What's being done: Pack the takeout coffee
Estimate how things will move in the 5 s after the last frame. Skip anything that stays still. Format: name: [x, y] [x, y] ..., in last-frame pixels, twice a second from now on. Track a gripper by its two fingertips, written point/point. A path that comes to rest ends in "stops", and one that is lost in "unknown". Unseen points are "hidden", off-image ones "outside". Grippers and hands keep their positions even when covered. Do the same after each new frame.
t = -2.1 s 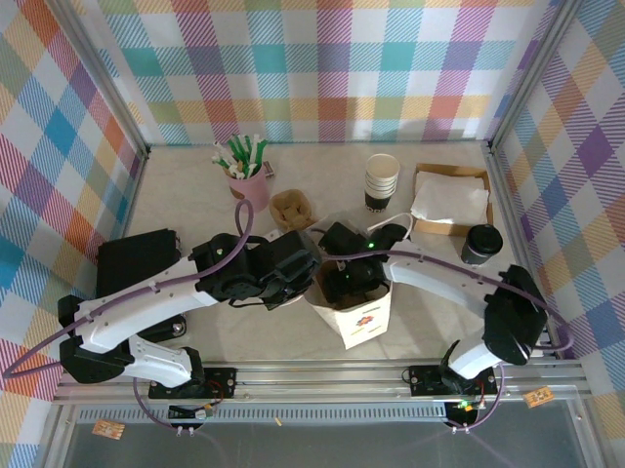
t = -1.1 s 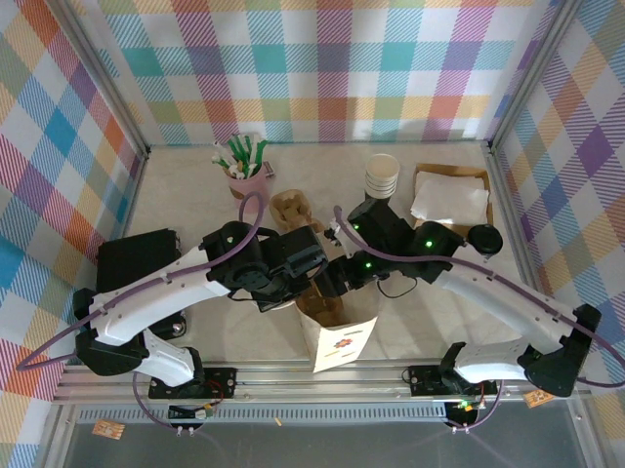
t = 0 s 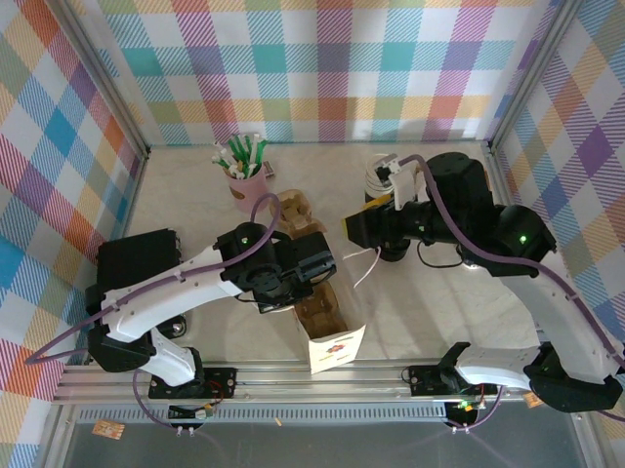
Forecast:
white paper bag: [325, 308] [312, 298] [302, 292] [299, 290] [298, 289] [294, 287] stops
brown pulp cup carrier: [319, 309] [306, 304] [297, 299] [296, 295] [294, 295] [292, 294] stops
robot's left gripper: [290, 295]/[290, 294] [283, 292]/[283, 292] [265, 289]/[265, 289] [259, 281]/[259, 281] [251, 284]/[268, 282] [263, 290]/[272, 288] [261, 287]/[262, 287] [252, 282]/[264, 283] [247, 288]/[260, 289] [255, 281]/[262, 281] [258, 279]/[265, 279]
robot's right gripper: [344, 221]/[364, 209] [357, 213]/[380, 202] [354, 214]/[375, 206] [354, 215]/[373, 209] [354, 218]/[375, 213] [349, 216]/[370, 211] [356, 215]/[378, 211] [371, 206]/[397, 210] [399, 227]/[423, 236] [421, 214]/[449, 227] [448, 222]/[474, 235]

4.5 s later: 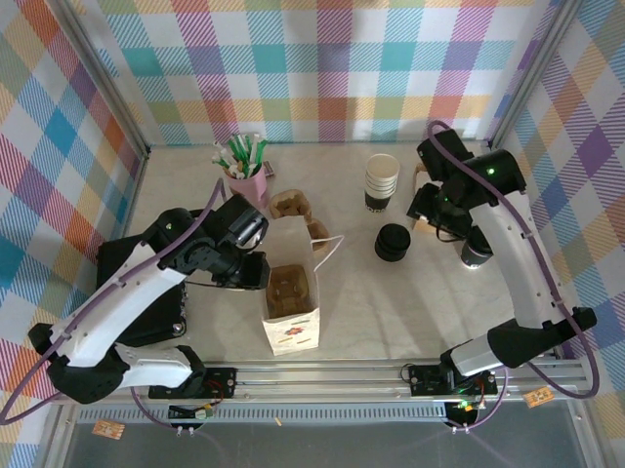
robot's left gripper: [256, 280]/[262, 281] [259, 278]/[264, 279] [258, 281]/[260, 281] [259, 281]/[260, 281] [262, 282]/[263, 282] [264, 281]/[265, 281] [265, 281]/[266, 281] [267, 282]/[267, 282] stops
robot's right gripper: [422, 214]/[449, 227] [448, 222]/[474, 235] [458, 227]/[482, 242] [480, 219]/[505, 235] [475, 224]/[501, 239] [473, 229]/[498, 244] [474, 226]/[501, 241] [478, 232]/[507, 247] [477, 233]/[504, 248] stops

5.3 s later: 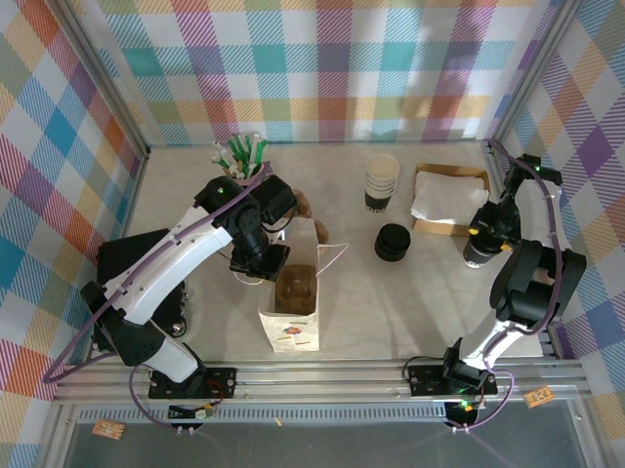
white paper bag: [293, 285] [294, 283] [298, 282] [298, 281] [299, 279] [300, 278] [302, 277] [305, 274] [302, 273] stops
brown pulp cup carrier: [296, 291] [297, 289] [302, 288] [303, 287] [304, 285] [305, 284] [308, 282] [308, 280] [304, 278] stops
black lidded coffee cup: [482, 245] [459, 235] [427, 222] [389, 204] [356, 201] [336, 212] [318, 224] [309, 241] [302, 247] [298, 250] [299, 257]
robot's left gripper: [270, 278]/[270, 278] [269, 278]/[270, 278] [270, 272]/[271, 272] [268, 270]/[268, 270] [270, 266]/[270, 267] [269, 264]/[269, 265] [274, 262]/[274, 262] [274, 264]/[275, 264] [274, 271]/[274, 271] [272, 271]/[272, 271] [268, 261]/[270, 260]
robot's right gripper: [478, 234]/[501, 245] [462, 228]/[486, 237] [422, 213]/[449, 218] [387, 196]/[414, 202] [356, 192]/[382, 200] [340, 192]/[367, 201] [319, 213]/[346, 221] [303, 229]/[331, 236] [289, 236]/[317, 242] [286, 236]/[313, 243] [286, 248]/[313, 251]

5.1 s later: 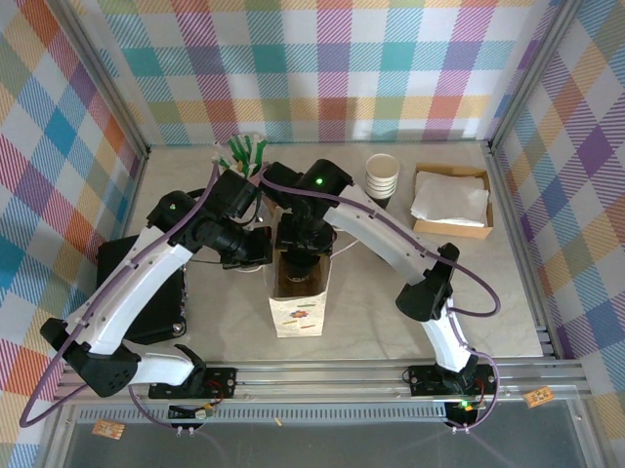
robot's right gripper: [289, 249]/[315, 252] [289, 247]/[315, 246] [287, 253]/[312, 249] [295, 263]/[320, 257] [289, 259]/[314, 253] [289, 256]/[313, 250] [289, 253]/[314, 248] [289, 253]/[313, 249] [294, 257]/[317, 251] stops

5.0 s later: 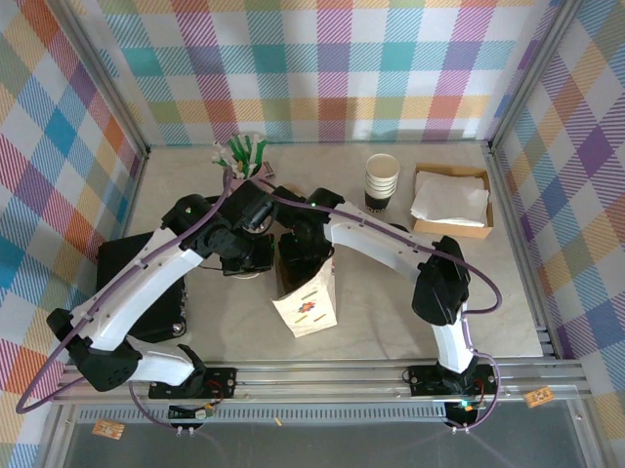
black lidded coffee cup: [304, 258] [304, 258] [303, 257] [301, 255] [300, 254] [299, 254] [297, 255] [294, 259] [292, 262] stops
robot's right gripper: [292, 260]/[315, 254] [291, 260]/[314, 253] [290, 260]/[312, 252] [286, 259]/[309, 250] [283, 259]/[314, 248] [283, 260]/[314, 249] [280, 265]/[311, 255] [277, 272]/[307, 261] [280, 275]/[307, 266] [285, 278]/[309, 271] [282, 280]/[310, 272]

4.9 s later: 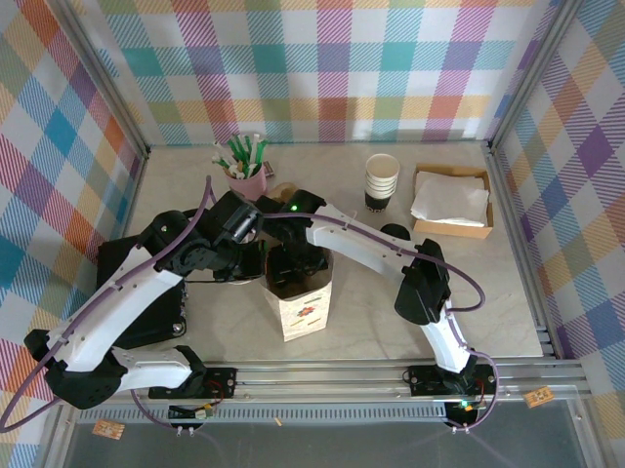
robot's left gripper: [259, 268]/[260, 268] [259, 269]/[259, 269] [261, 264]/[262, 264] [254, 265]/[254, 265] [247, 278]/[247, 278] [251, 268]/[251, 267] [255, 262]/[256, 262] [248, 258]/[266, 250] [249, 246]/[268, 238] [256, 206]/[275, 200] [268, 134]/[294, 132]
robot's right gripper: [282, 279]/[310, 271] [284, 282]/[311, 275] [282, 276]/[309, 270] [278, 272]/[304, 268] [269, 265]/[296, 261] [270, 256]/[297, 253] [292, 248]/[318, 245] [299, 237]/[324, 235] [309, 229]/[335, 228] [360, 180]/[388, 185] [436, 180]/[457, 186]

